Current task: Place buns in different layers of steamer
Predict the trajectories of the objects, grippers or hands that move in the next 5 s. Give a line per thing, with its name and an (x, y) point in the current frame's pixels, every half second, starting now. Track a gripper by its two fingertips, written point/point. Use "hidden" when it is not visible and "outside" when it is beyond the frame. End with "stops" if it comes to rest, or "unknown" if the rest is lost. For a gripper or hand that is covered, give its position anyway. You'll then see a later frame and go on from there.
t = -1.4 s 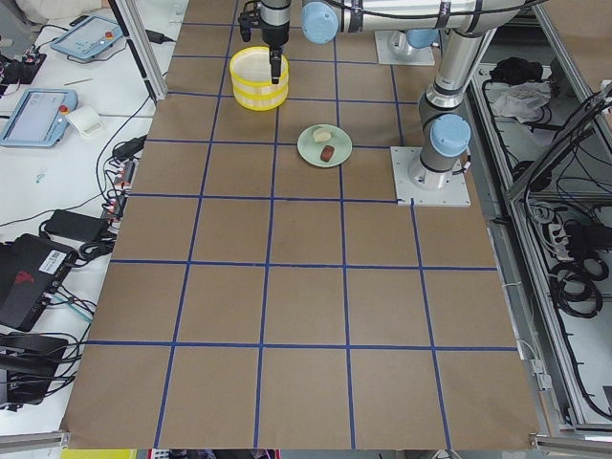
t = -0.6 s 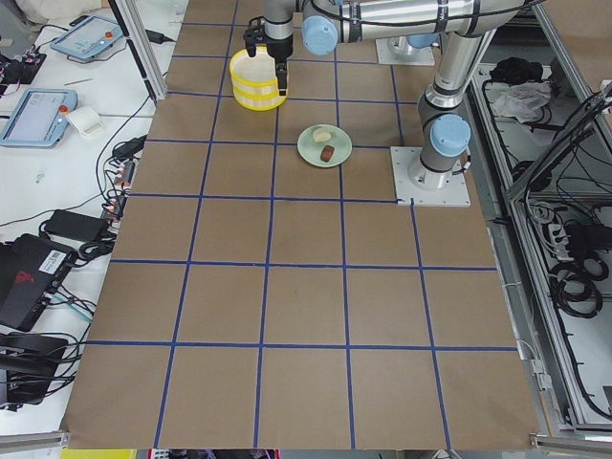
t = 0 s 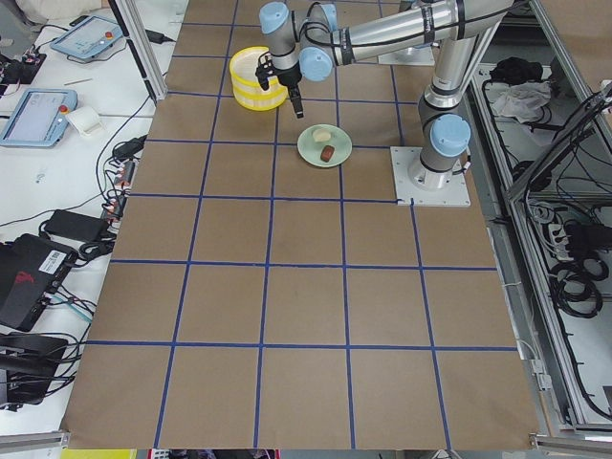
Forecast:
robot's left gripper: (301, 117)/(296, 100) (310, 122)/(304, 107) (316, 128)/(311, 116) (318, 132)/(313, 120) (317, 137)/(312, 124) (321, 138)/(316, 127) (322, 139)/(317, 129) stops

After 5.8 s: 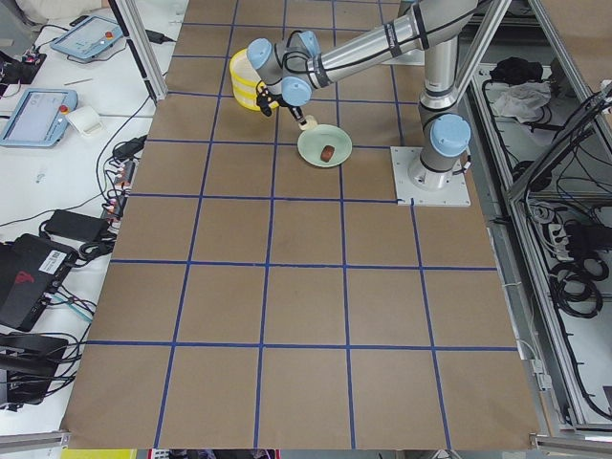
white bun: (308, 122) (299, 119) (291, 115) (287, 114) (286, 114) (285, 114) (277, 105) (267, 95) (257, 85) stops
yellow steamer layer: (259, 71) (259, 71) (259, 71) (259, 71) (259, 71) (259, 71) (260, 55) (262, 37) (264, 19) (266, 11) (268, 5)
robot's left gripper: (305, 124)/(304, 123) (290, 114)/(290, 113) (283, 113)/(283, 112) (283, 114)/(283, 113) (283, 114)/(282, 113) (282, 114)/(281, 113) (275, 110)/(275, 109) (265, 103)/(265, 102) (255, 86)/(254, 85) (250, 71)/(250, 69) (253, 70)/(253, 69)
robot's right gripper: outside (259, 9)/outside (253, 39)/(252, 26) (253, 53)/(255, 41) (257, 56)/(259, 44) (258, 55)/(259, 49) (258, 50)/(258, 49) (258, 32)/(258, 31) (264, 0)/outside outside outside

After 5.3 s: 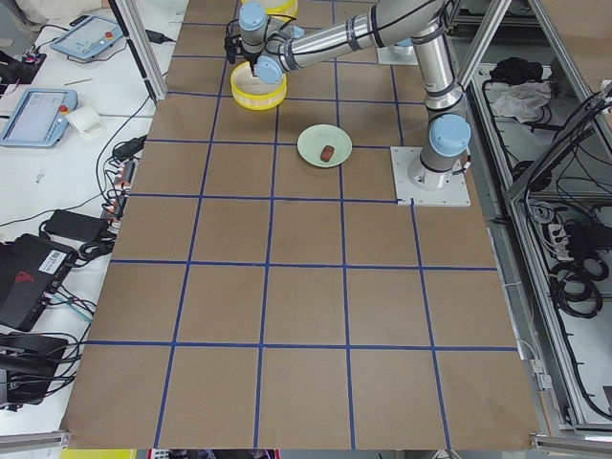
yellow steamer layer: (269, 2) (268, 2) (267, 1) (264, 7) (253, 27) (251, 46) (251, 64) (252, 67) stops
robot's left gripper: (254, 73)/(254, 72) (255, 77)/(253, 69) (259, 78)/(255, 62) (266, 97)/(260, 80) (281, 122)/(271, 107) (304, 136)/(291, 125) (321, 141)/(306, 133) (327, 144)/(313, 137) (329, 148)/(315, 142) (331, 150)/(318, 145) (334, 151)/(322, 147)
robot's right gripper: outside outside outside outside (259, 7)/(260, 6) (257, 37)/(258, 36) (259, 48)/(260, 47) (261, 51)/(262, 50) stops

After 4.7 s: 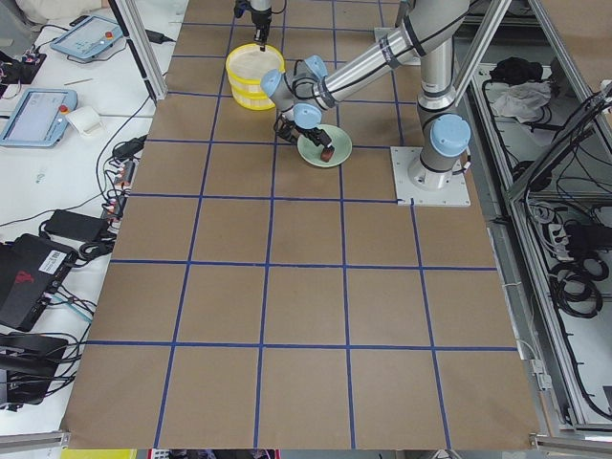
brown bun: (327, 153) (327, 153) (324, 151) (302, 134) (275, 112) (256, 92) (255, 77) (255, 62) (259, 59) (266, 63) (273, 67)
robot's left gripper: (332, 150)/(320, 145) (334, 151)/(323, 147) (328, 151)/(324, 149) (306, 141)/(305, 140) (277, 119)/(276, 118) (253, 85)/(252, 84) (253, 60)/(253, 58) (256, 56)/(255, 54) (259, 60)/(256, 51) (261, 63)/(254, 42) (264, 73)/(259, 55)
robot's right gripper: (263, 51)/(264, 50) (265, 51)/(265, 50) (263, 51)/(265, 47) (259, 31)/(263, 18) outside outside outside stops

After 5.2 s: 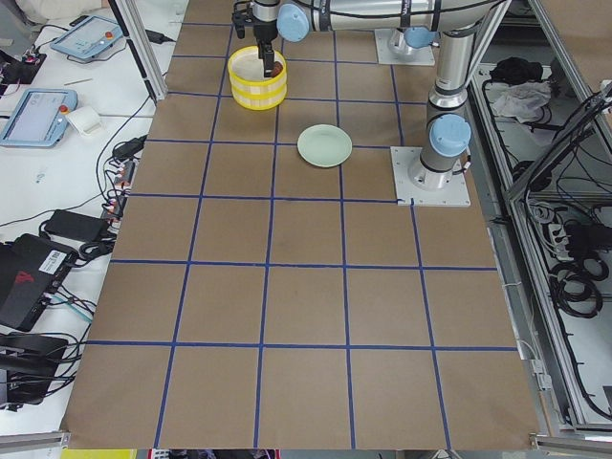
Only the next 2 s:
robot's left gripper: (267, 77)/(262, 60) (281, 80)/(278, 63) (285, 78)/(287, 61) (287, 76)/(289, 59) (287, 74)/(289, 56)

